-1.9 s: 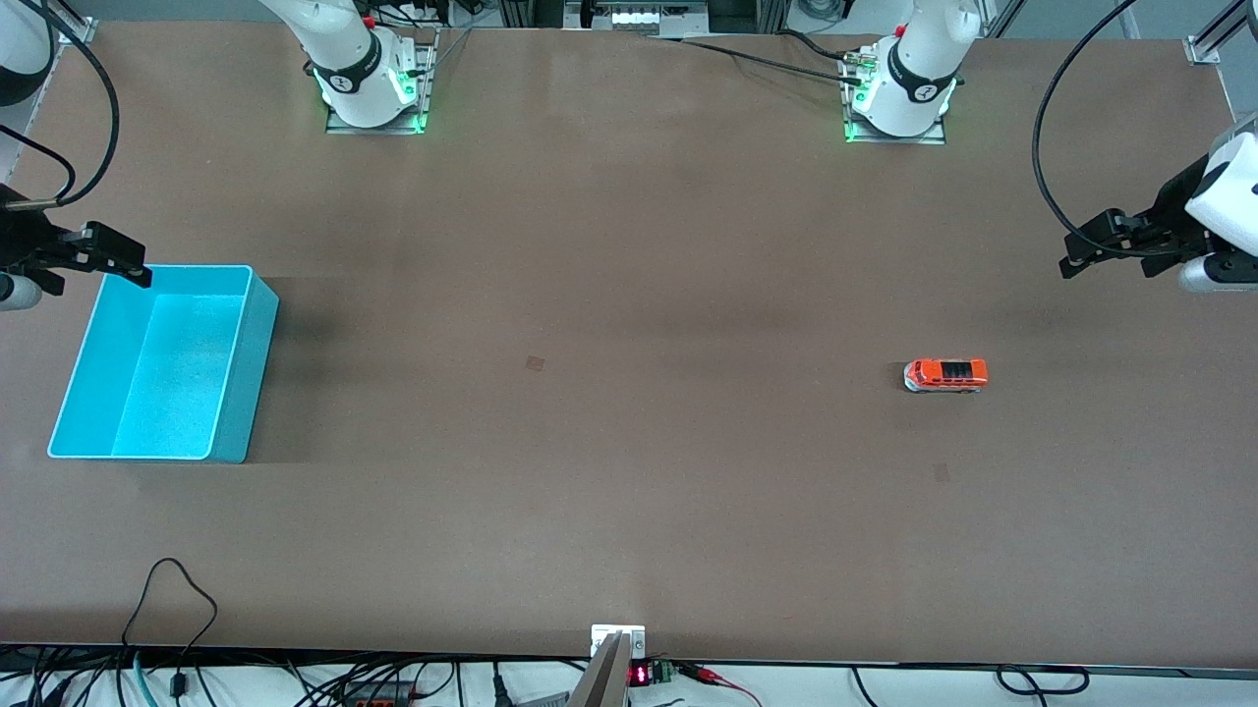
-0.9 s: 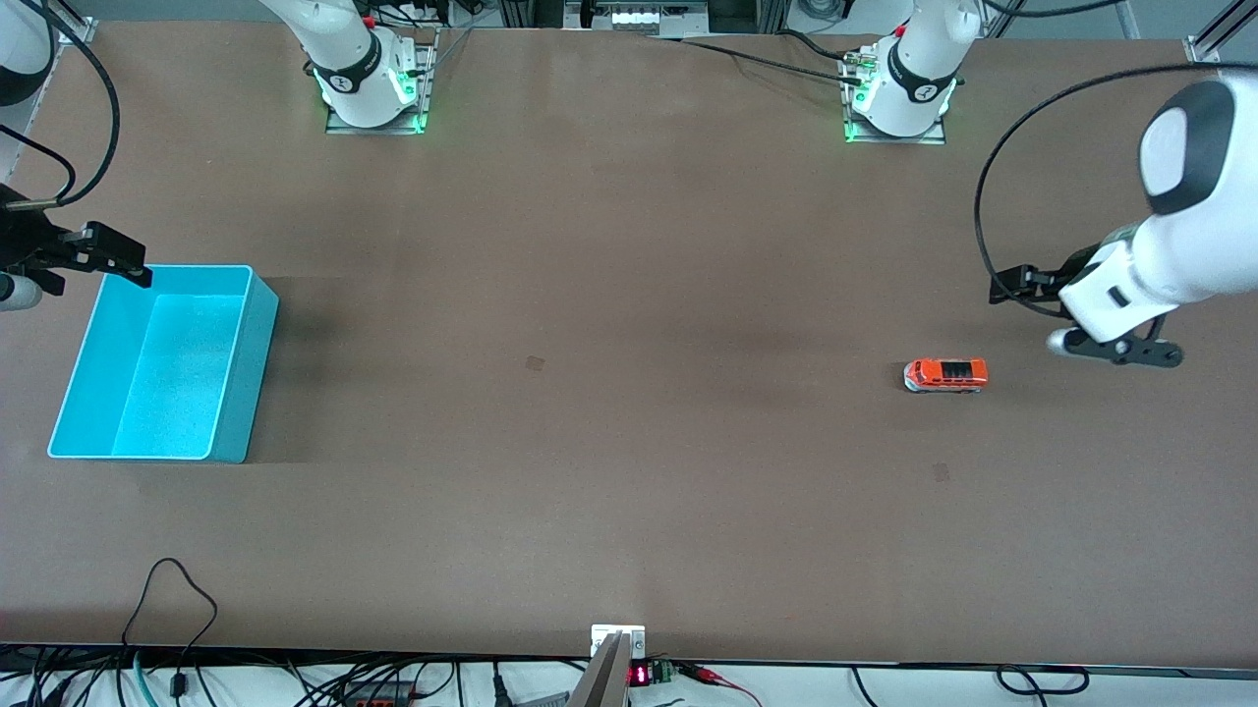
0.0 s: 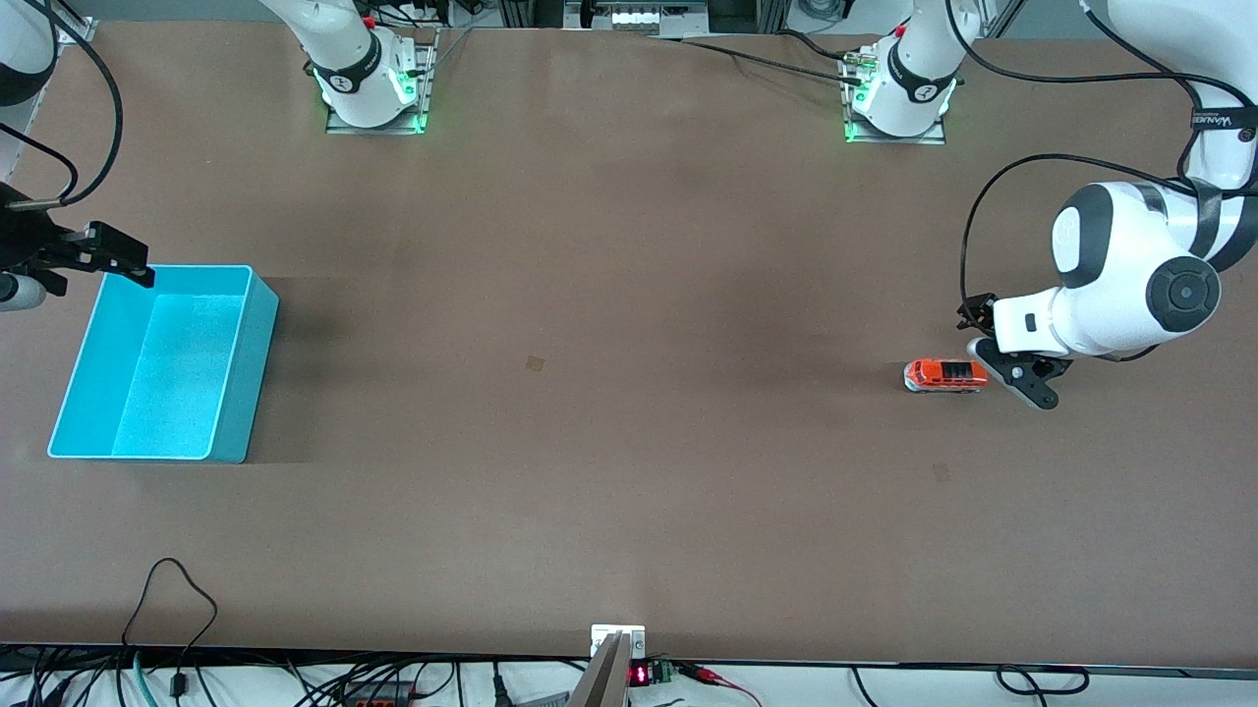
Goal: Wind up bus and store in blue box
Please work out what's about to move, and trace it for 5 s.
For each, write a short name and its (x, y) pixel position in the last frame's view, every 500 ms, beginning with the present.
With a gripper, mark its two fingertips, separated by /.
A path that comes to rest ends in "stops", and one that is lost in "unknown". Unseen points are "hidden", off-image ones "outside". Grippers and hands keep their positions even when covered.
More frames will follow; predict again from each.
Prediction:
orange toy bus: (946, 375) (946, 375) (946, 375) (946, 375) (946, 375) (946, 375) (946, 375) (948, 375) (973, 373) (997, 371) (1022, 369)
robot's left gripper: (965, 325)/(1009, 363) (975, 340)/(1003, 390) (966, 341)/(975, 393) (958, 344)/(966, 393) (954, 347)/(965, 396) (945, 347)/(954, 394) (939, 356)/(945, 389) (940, 361)/(945, 388) (942, 361)/(947, 388) (983, 358)/(990, 385) (1020, 356)/(1026, 382)

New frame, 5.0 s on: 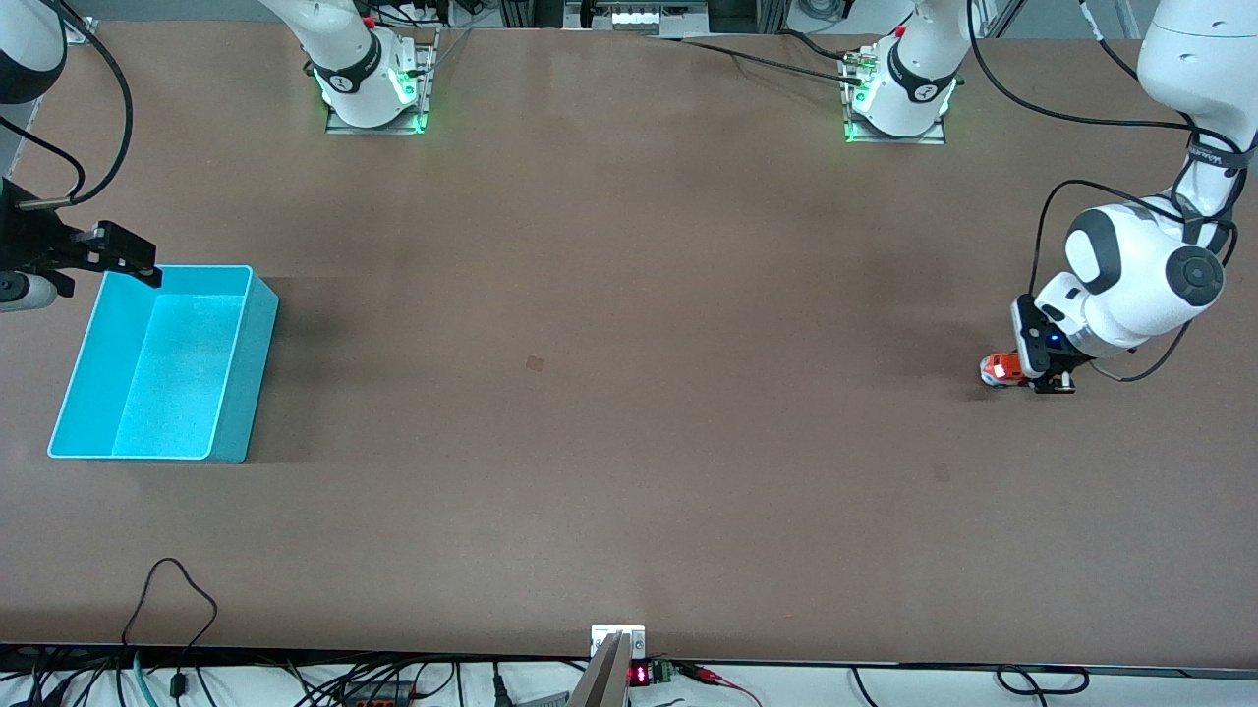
orange toy bus: (1020, 369) (1047, 367) (1034, 352) (908, 345) (782, 339) (620, 330) (428, 320) (311, 314) stops
robot's left gripper: (1017, 356)/(1023, 382) (1044, 354)/(1050, 381) (1043, 322)/(1046, 372) (1052, 317)/(1052, 370) (1035, 325)/(1039, 380) (1021, 327)/(1033, 383) (1028, 352)/(1052, 412) (1036, 374)/(1091, 422) (1075, 395)/(1152, 414) (1081, 350)/(1157, 347) (1091, 321)/(1164, 313)
robot's right gripper: (76, 289)/(155, 280) (73, 289)/(153, 281) (72, 289)/(153, 281) (72, 289)/(152, 281) (75, 291)/(155, 283) (84, 295)/(162, 287) (117, 297)/(191, 287) (130, 292)/(203, 280) (154, 267)/(222, 252) (194, 243)/(255, 226) (208, 257)/(258, 220)

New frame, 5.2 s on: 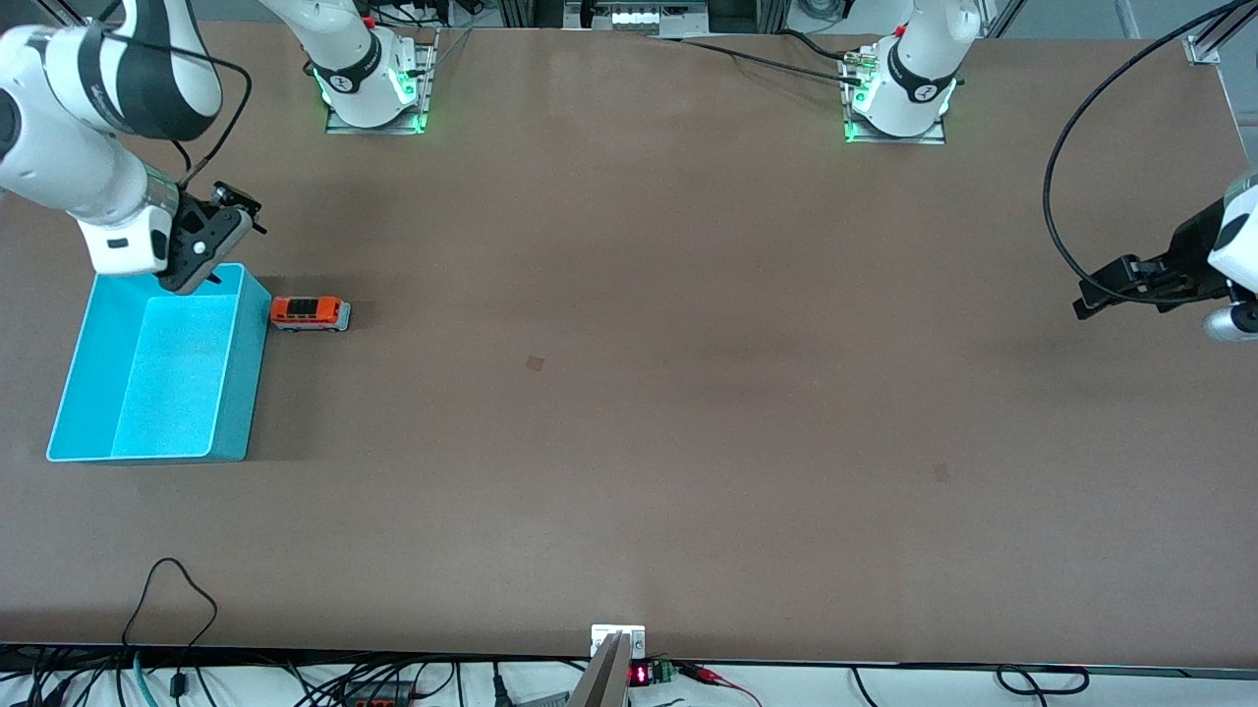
orange toy bus: (311, 314) (311, 314) (311, 314) (311, 314) (311, 314) (311, 315) (318, 320) (336, 331) (310, 347) (208, 347) (136, 330)
robot's left gripper: (1081, 311)/(1154, 305) (1075, 291)/(1150, 289) (1079, 288)/(1155, 286) (1077, 284)/(1153, 282) (1078, 283)/(1154, 281) (1077, 283)/(1154, 281) (1077, 283)/(1154, 281) (1079, 284)/(1156, 282) (1079, 288)/(1156, 286) (1074, 293)/(1152, 292) (1058, 288)/(1136, 288)
robot's right gripper: (216, 276)/(257, 231) (263, 324)/(281, 272) (301, 344)/(310, 295) (309, 340)/(319, 292) (314, 337)/(324, 290) (319, 336)/(327, 297) (323, 332)/(328, 306) (344, 350)/(357, 324) (310, 369)/(335, 346) (190, 373)/(224, 359) (106, 349)/(140, 346)

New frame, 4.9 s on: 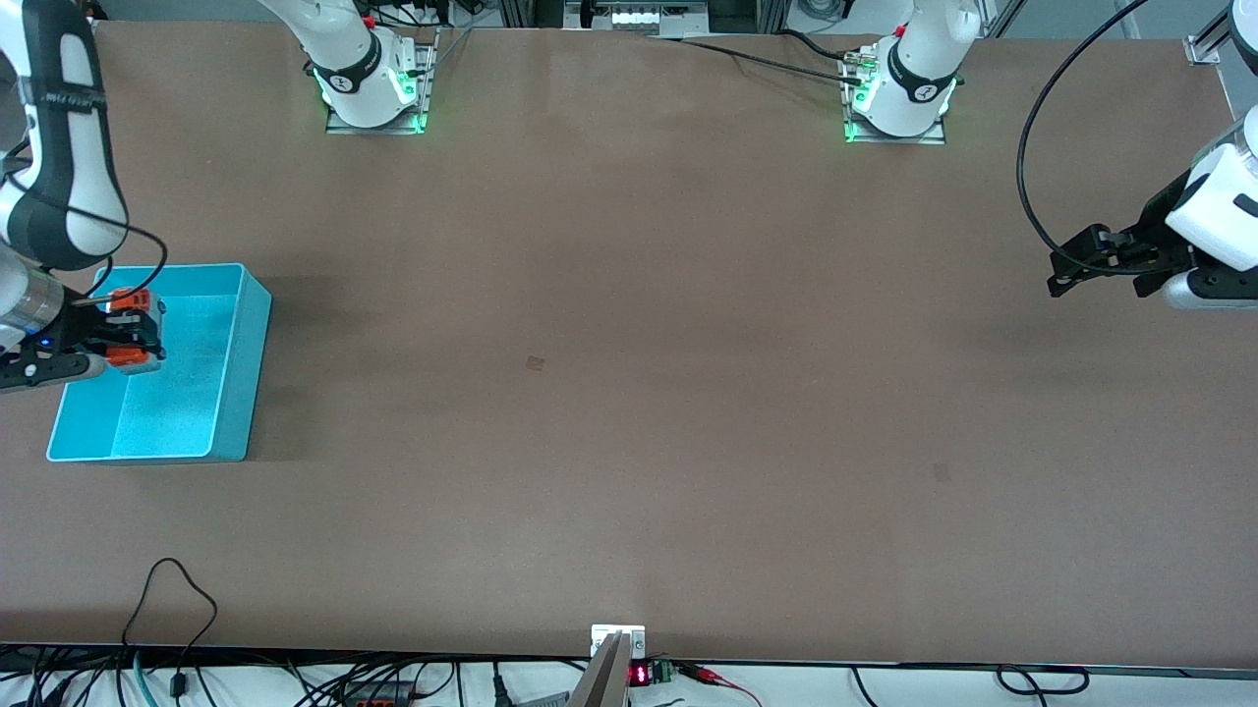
orange toy bus: (134, 330) (142, 329) (151, 328) (176, 330) (186, 334) stops
robot's right gripper: (119, 353)/(154, 347) (123, 347)/(154, 346) (139, 348)/(169, 348) (162, 349)/(191, 349) (145, 351)/(195, 352) (109, 366)/(165, 362) (101, 358)/(168, 341) (131, 341)/(205, 313) (55, 317)/(139, 294) (88, 260)/(169, 252) (90, 267)/(170, 259)

